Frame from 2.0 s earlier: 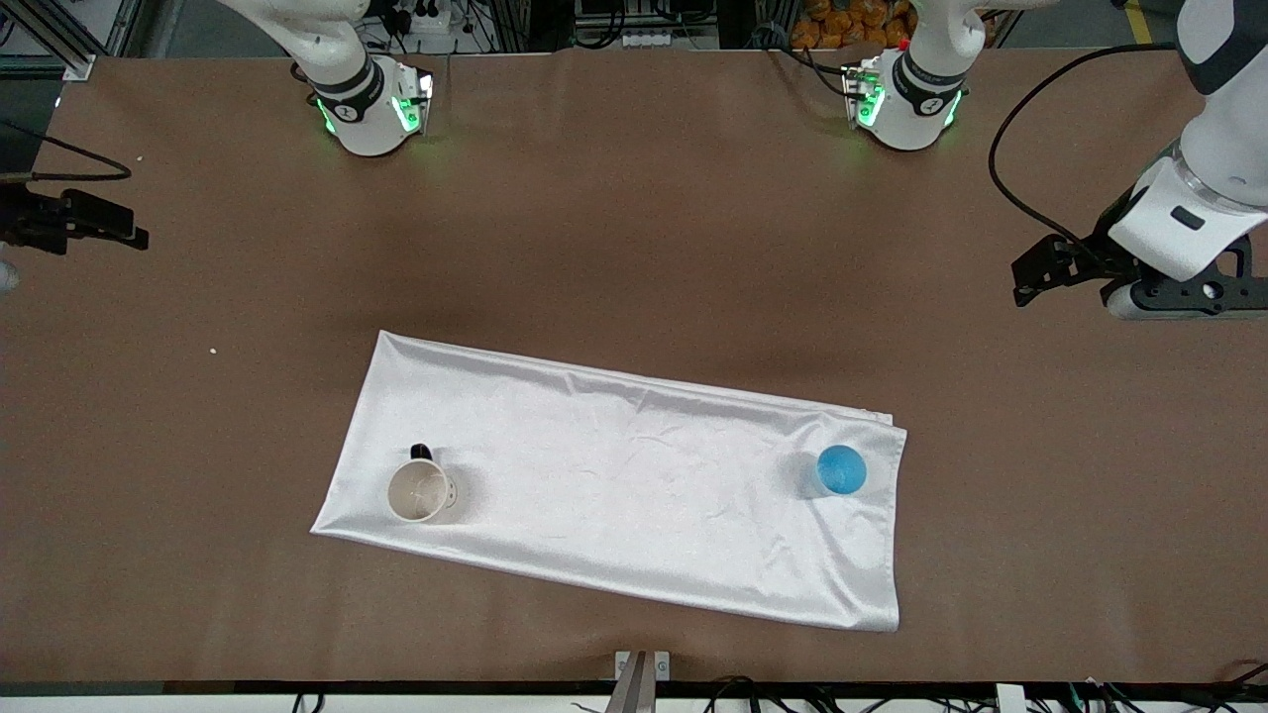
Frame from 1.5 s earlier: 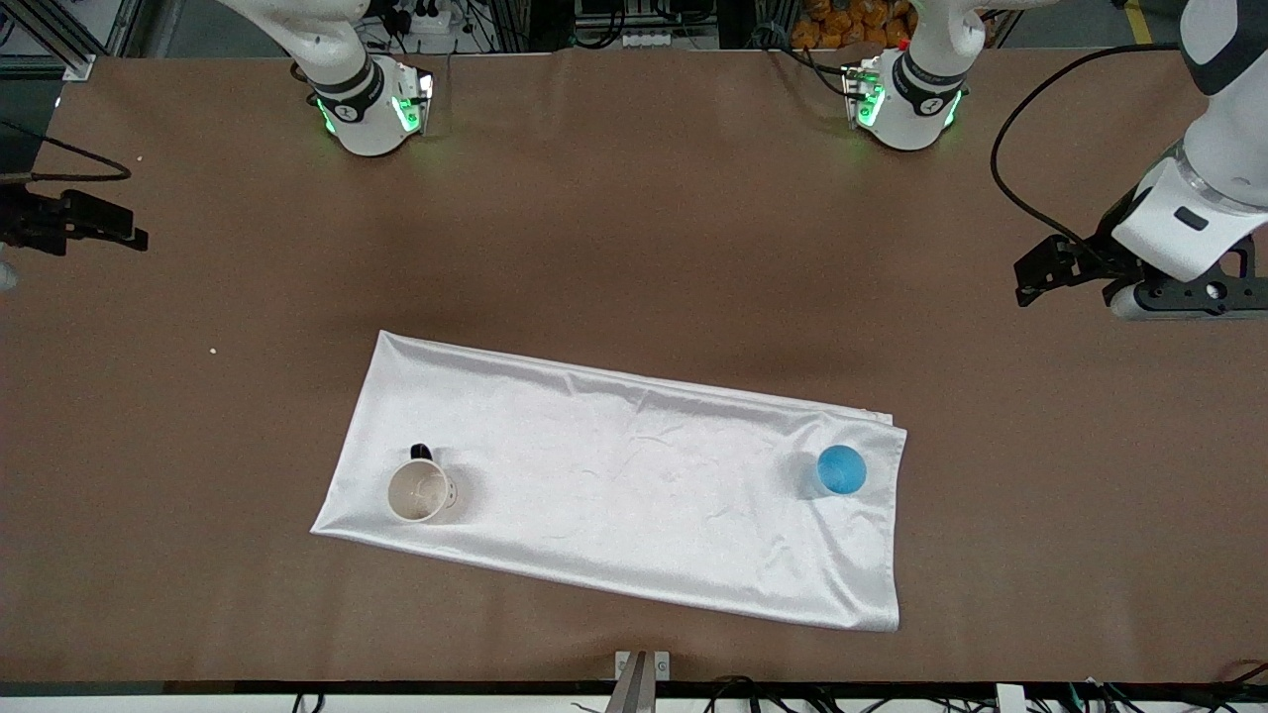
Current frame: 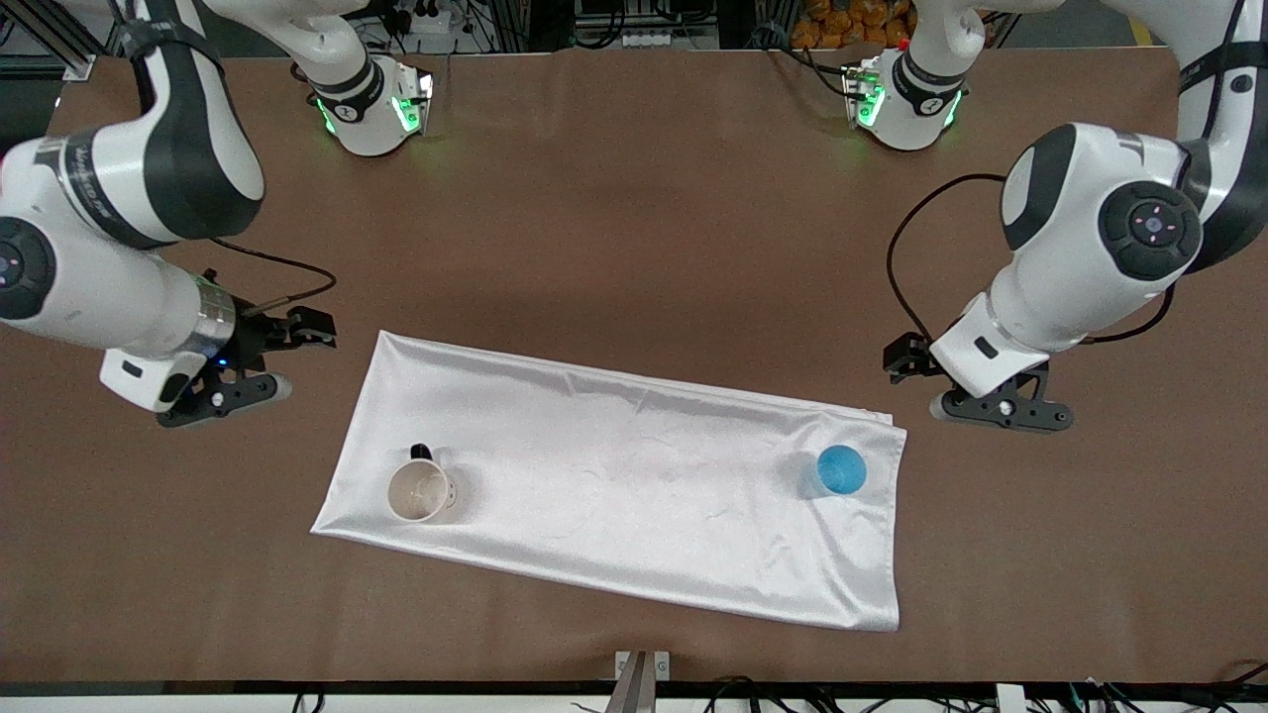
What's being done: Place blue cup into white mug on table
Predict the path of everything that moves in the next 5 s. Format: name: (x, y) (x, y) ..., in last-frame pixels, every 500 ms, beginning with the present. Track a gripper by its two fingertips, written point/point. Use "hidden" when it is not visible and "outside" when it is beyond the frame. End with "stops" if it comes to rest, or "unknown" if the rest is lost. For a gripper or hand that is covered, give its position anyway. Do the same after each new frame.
white mug: (420, 489) (420, 489) (420, 489) (420, 489) (420, 489) (419, 479) (419, 470) (444, 435) (511, 362) (570, 311) (608, 283)
robot's left gripper: (895, 379)/(965, 388) (840, 420)/(906, 433) (795, 441)/(855, 457) (783, 453)/(840, 469) (779, 450)/(834, 468) (780, 448)/(830, 464) (798, 456)/(810, 460) (809, 462)/(812, 463) (820, 465)/(823, 466) (848, 450)/(851, 451) (883, 413)/(886, 414)
robot's right gripper: (264, 362)/(329, 342) (316, 426)/(375, 407) (352, 446)/(407, 427) (373, 462)/(426, 444) (390, 475)/(441, 457) (411, 472)/(423, 467) (410, 462)/(416, 461) (429, 400)/(435, 400) (511, 326)/(516, 326) (578, 282)/(583, 282) (624, 253)/(629, 253)

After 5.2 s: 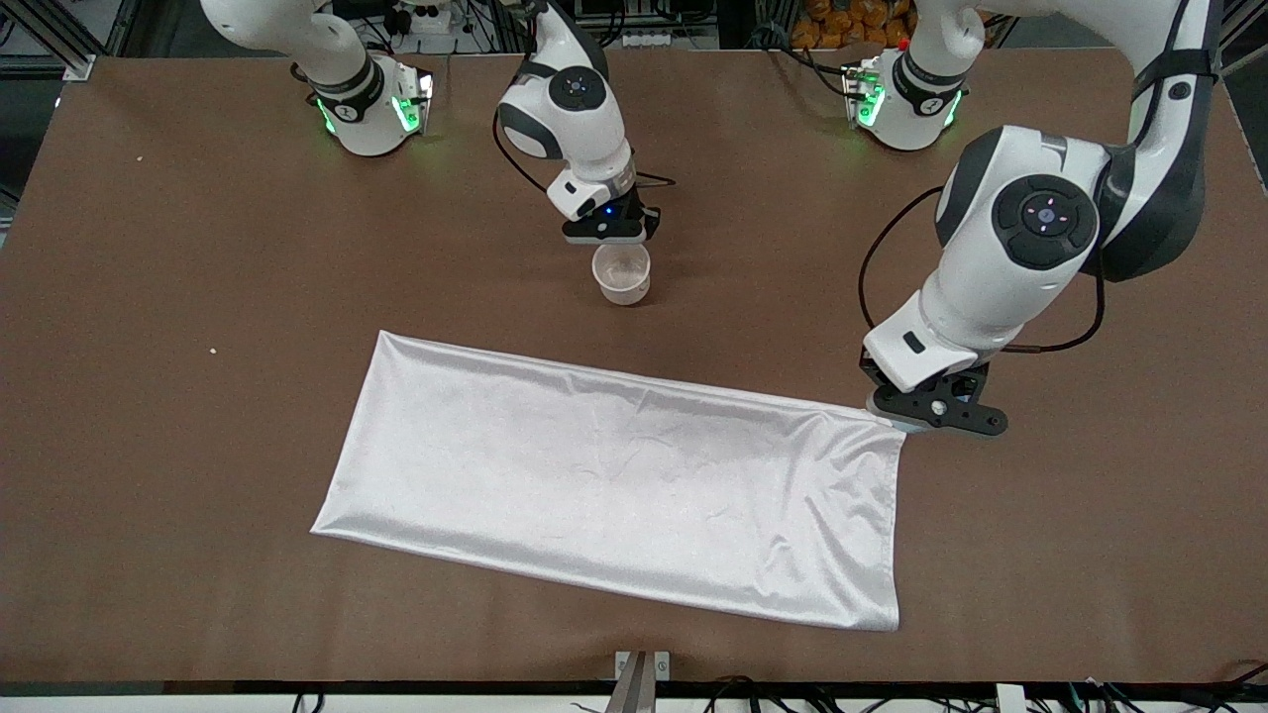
blue cup: hidden hidden hidden hidden (756, 307) (688, 278) (658, 270) (629, 262) stops
robot's left gripper: (893, 397)/(896, 397) (904, 375)/(907, 375) (902, 367)/(905, 367) (837, 342)/(839, 342) (721, 290)/(724, 290) (634, 266)/(637, 266) (599, 264)/(602, 264) (595, 256)/(597, 257) (600, 250)/(602, 250) (590, 249)/(616, 252) (594, 256)/(652, 260)
robot's right gripper: (627, 246)/(632, 246) (632, 243)/(642, 243) (615, 232)/(662, 234) (547, 241)/(602, 247) (344, 344)/(401, 354) (240, 363)/(294, 374) (199, 327)/(255, 338) (129, 292)/(192, 306) (90, 265)/(168, 269) (60, 259)/(143, 261) (27, 259)/(116, 261)

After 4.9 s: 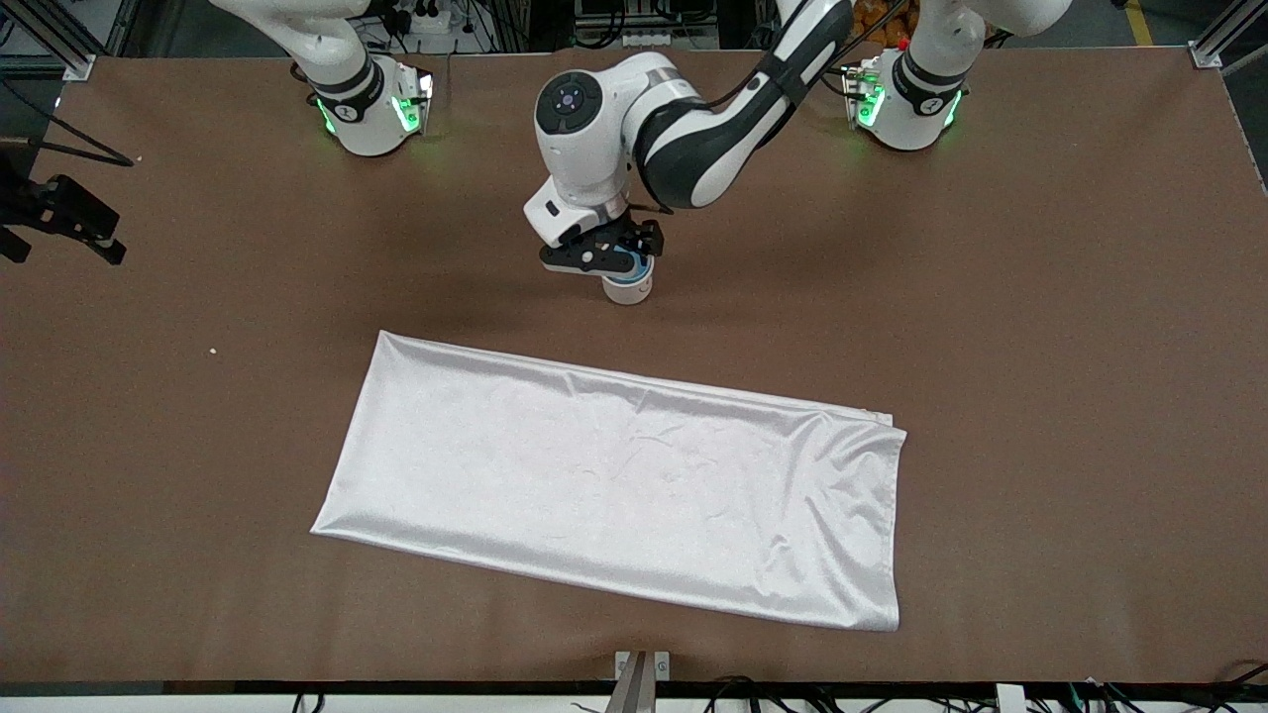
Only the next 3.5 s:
robot's left gripper: (586, 253)/(641, 258) (674, 280)/(743, 273) (770, 280)/(844, 263) (879, 266)/(953, 249) (943, 267)/(1019, 257) (983, 277)/(1058, 265) (999, 296)/(1075, 286) (1025, 309)/(1102, 300)
robot's right gripper: (30, 256)/(119, 258) (33, 289)/(123, 289) (36, 284)/(124, 285) (36, 279)/(123, 281) (41, 278)/(128, 279) stops

